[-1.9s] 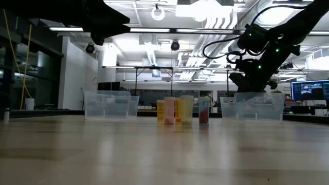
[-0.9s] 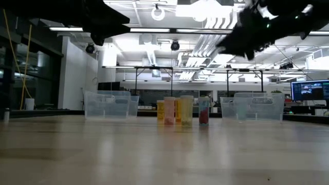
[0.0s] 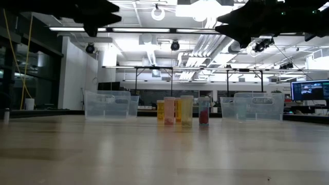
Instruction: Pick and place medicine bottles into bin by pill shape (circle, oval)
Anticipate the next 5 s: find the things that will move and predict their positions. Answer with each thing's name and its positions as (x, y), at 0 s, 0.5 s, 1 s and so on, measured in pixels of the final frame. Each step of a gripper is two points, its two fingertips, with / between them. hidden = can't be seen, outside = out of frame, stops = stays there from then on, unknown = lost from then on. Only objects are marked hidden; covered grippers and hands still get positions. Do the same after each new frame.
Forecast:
robot's left gripper: (121, 18)/(120, 11) (104, 14)/(102, 7) (104, 14)/(102, 6) (104, 14)/(102, 6) (104, 13)/(101, 5) (104, 14)/(102, 5) (125, 34)/(126, 29) (152, 65)/(157, 64) (160, 87)/(166, 85) (158, 97)/(165, 96) (157, 97)/(164, 96)

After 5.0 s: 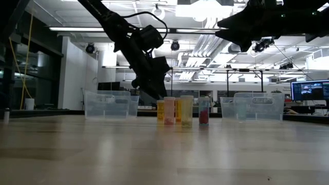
amber pill bottle: (161, 110) (161, 110) (161, 110) (161, 110) (161, 110) (161, 110) (161, 110) (161, 109) (163, 106) (162, 74) (160, 36)
robot's left gripper: (157, 97)/(164, 96) (154, 99)/(161, 99) (156, 98)/(163, 97) (156, 104)/(165, 102) (155, 104)/(164, 103) (159, 108)/(168, 107) (160, 107)/(169, 106) (161, 107)/(166, 106) (162, 106)/(166, 105) (161, 75)/(165, 74) (164, 32)/(166, 28)
robot's right gripper: (216, 26)/(215, 34) (216, 26)/(215, 34) (216, 26)/(215, 35) (216, 28)/(215, 36) (216, 28)/(215, 36) (216, 28)/(215, 36) (216, 28)/(215, 36) (216, 28)/(215, 36) (216, 28)/(215, 36) (216, 26)/(214, 35) (208, 27)/(206, 35)

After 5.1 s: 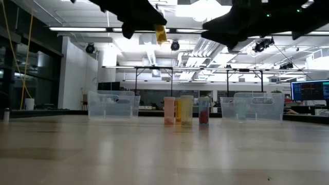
amber pill bottle: (159, 29) (156, 31) (152, 33) (149, 30) (145, 26) stops
robot's left gripper: (164, 29)/(165, 26) (157, 35)/(159, 31) (157, 35)/(158, 31) (155, 32)/(157, 28) (149, 28)/(151, 24) stops
robot's right gripper: (201, 28)/(200, 36) (163, 44)/(164, 49) (141, 44)/(144, 49) (140, 39)/(142, 45) (137, 29)/(139, 35) (137, 29)/(139, 36) stops

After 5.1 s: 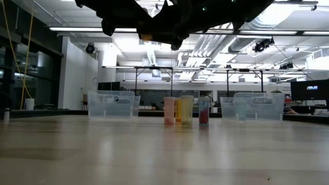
robot's left gripper: (150, 27)/(152, 23) (150, 26)/(153, 21) (150, 26)/(153, 20) (150, 26)/(153, 20) (151, 26)/(153, 20) (148, 15)/(150, 8) (132, 6)/(135, 1) (136, 18)/(138, 14) (134, 17)/(134, 12) (141, 18)/(138, 11) (142, 15)/(139, 8)
robot's right gripper: (137, 32)/(139, 36) (137, 31)/(139, 36) (137, 31)/(139, 36) (138, 32)/(139, 36) (138, 32)/(139, 36) (138, 35)/(140, 38) (144, 49)/(145, 51) (142, 43)/(143, 46) (139, 34)/(140, 38) (138, 31)/(139, 34) (137, 30)/(139, 34)

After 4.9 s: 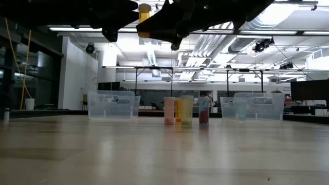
amber pill bottle: (144, 21) (144, 21) (144, 20) (144, 20) (144, 19) (144, 19) (144, 19) (144, 19) (144, 20) (145, 21) (137, 36)
robot's left gripper: (142, 16)/(140, 9) (142, 16)/(140, 9) (142, 16)/(139, 8) (142, 14)/(140, 7) (142, 14)/(140, 6) (142, 17)/(140, 7) (157, 18)/(156, 7) (156, 21)/(156, 13) (156, 19)/(156, 15) (156, 20)/(156, 16) (148, 33)/(149, 31)
robot's right gripper: (137, 30)/(139, 34) (137, 30)/(139, 33) (137, 30)/(139, 33) (137, 29)/(138, 33) (137, 29)/(138, 33) (137, 28)/(138, 32) (137, 28)/(138, 32) (137, 28)/(138, 32) (137, 28)/(138, 32) (137, 29)/(138, 33) (151, 33)/(155, 39)

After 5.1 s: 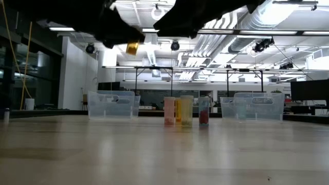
amber pill bottle: (135, 40) (140, 48) (145, 57) (146, 58) (147, 56) (148, 55) (149, 54) (149, 54) (155, 55) (182, 58) (219, 63)
robot's left gripper: (145, 41)/(146, 39) (155, 60)/(156, 60) (157, 60)/(158, 60) (158, 59)/(159, 59) (159, 58)/(159, 58) (160, 56)/(161, 55) (160, 56)/(161, 55) (160, 56)/(161, 55) (159, 56)/(161, 54) (147, 28)/(146, 20) (127, 14)/(124, 4)
robot's right gripper: (154, 28)/(157, 34) (153, 26)/(155, 32) (152, 39)/(156, 43) (150, 41)/(153, 48) (151, 43)/(154, 50) (151, 43)/(153, 49) (150, 39)/(151, 45) (150, 41)/(151, 45) (152, 43)/(153, 46) (184, 48)/(183, 51) (220, 53)/(222, 52)

